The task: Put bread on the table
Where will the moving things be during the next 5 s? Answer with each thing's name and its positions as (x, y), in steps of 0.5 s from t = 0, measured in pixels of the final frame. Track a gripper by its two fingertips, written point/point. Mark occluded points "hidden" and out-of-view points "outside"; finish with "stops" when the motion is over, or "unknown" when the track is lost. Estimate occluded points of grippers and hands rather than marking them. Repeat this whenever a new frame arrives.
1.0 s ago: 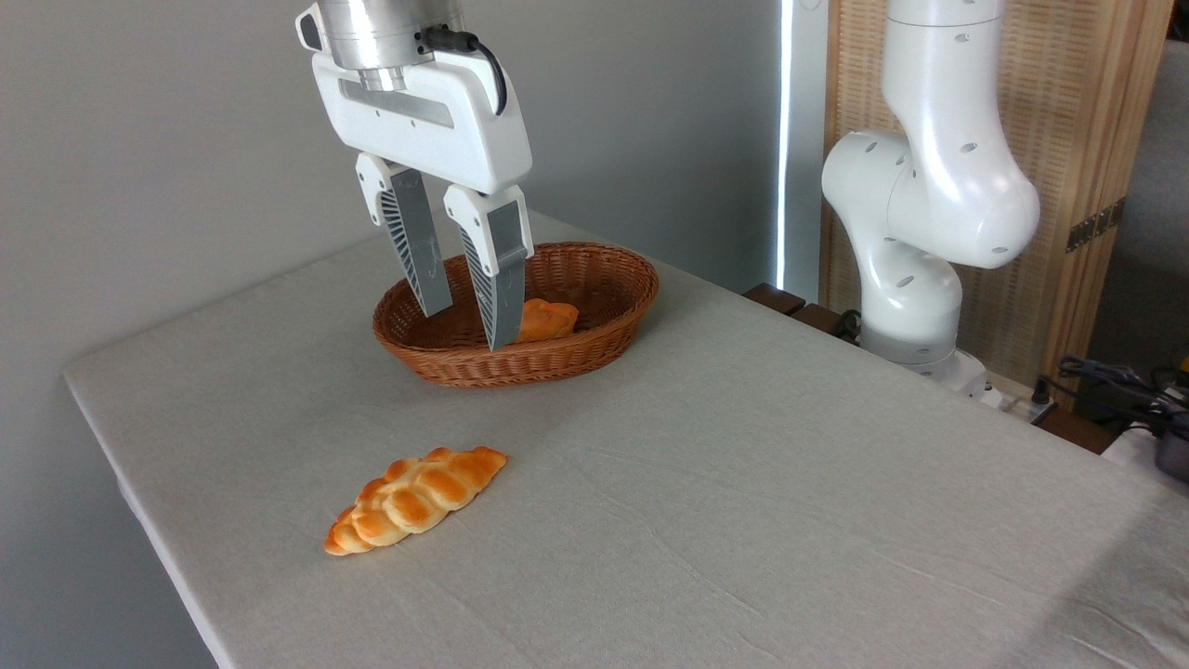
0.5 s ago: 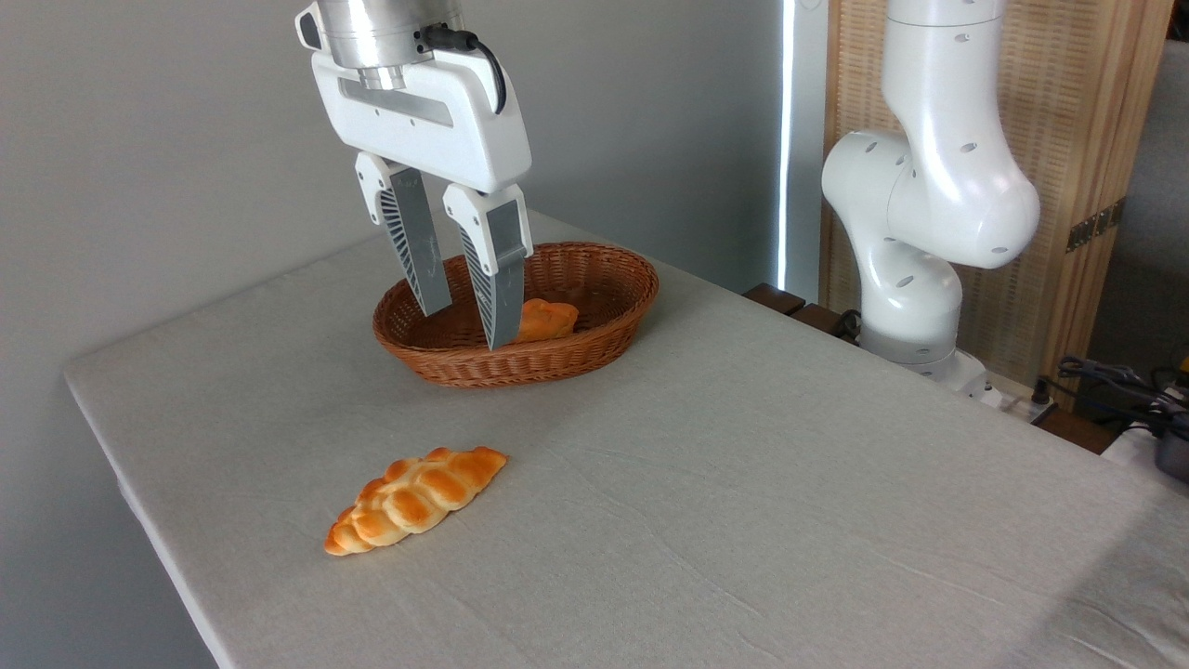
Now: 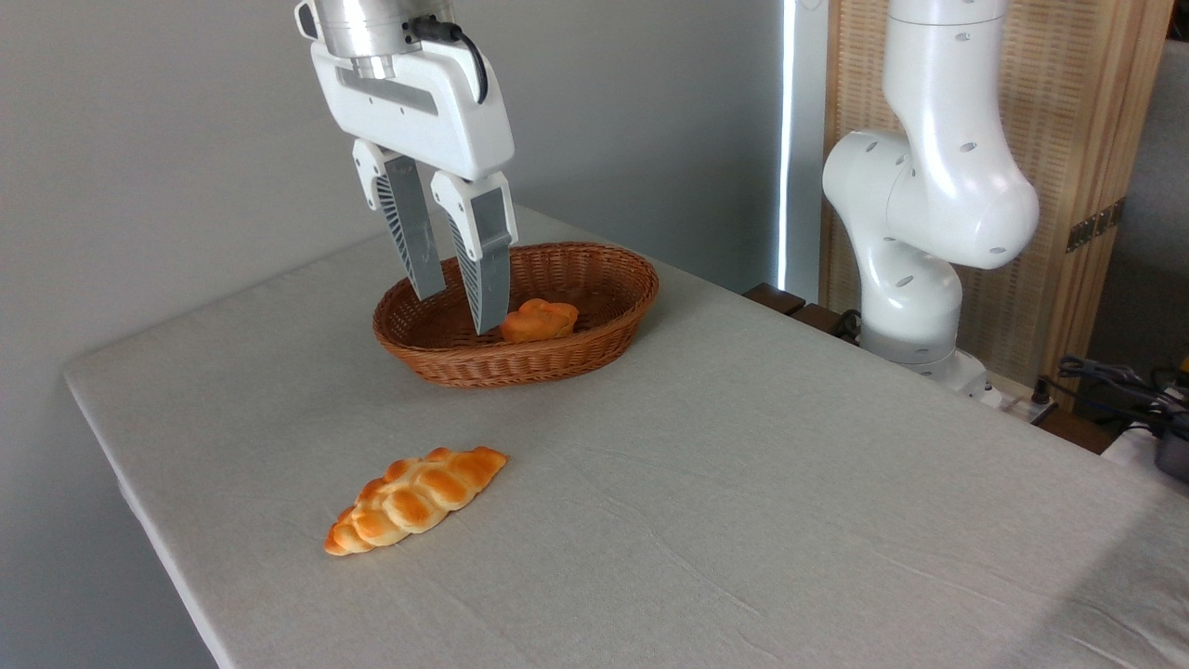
orange muffin-shaped bread: (539, 329) (539, 329) (539, 329) (539, 329) (539, 329) (515, 318) (486, 305) (494, 334) (560, 426) (614, 500) (618, 501)
robot gripper: (429, 295)/(490, 331) (466, 258)/(505, 292) (496, 252)/(523, 291) (513, 292)/(536, 329) (525, 310)/(541, 338) (503, 303)/(520, 329) (472, 289)/(492, 315) (477, 315)/(500, 341) (535, 400)/(560, 428) (567, 458)/(597, 490) (497, 409)/(547, 447)

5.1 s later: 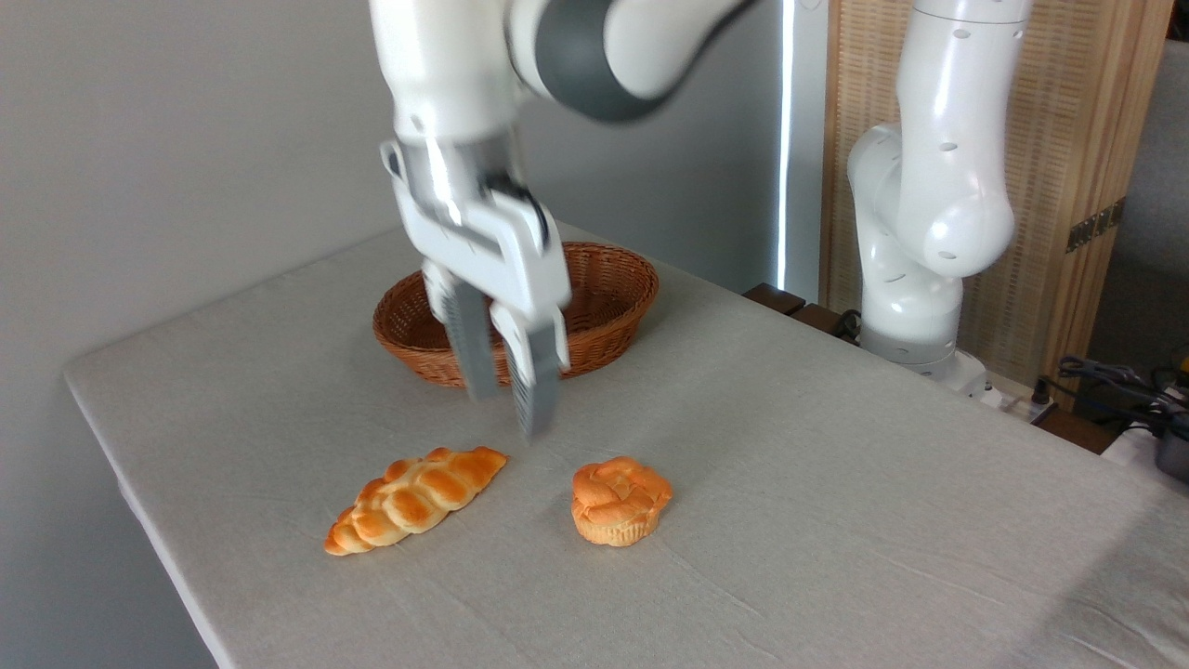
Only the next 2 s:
robot gripper: (483, 400)/(537, 439) (429, 282)/(500, 318) (412, 307)/(485, 344) stops

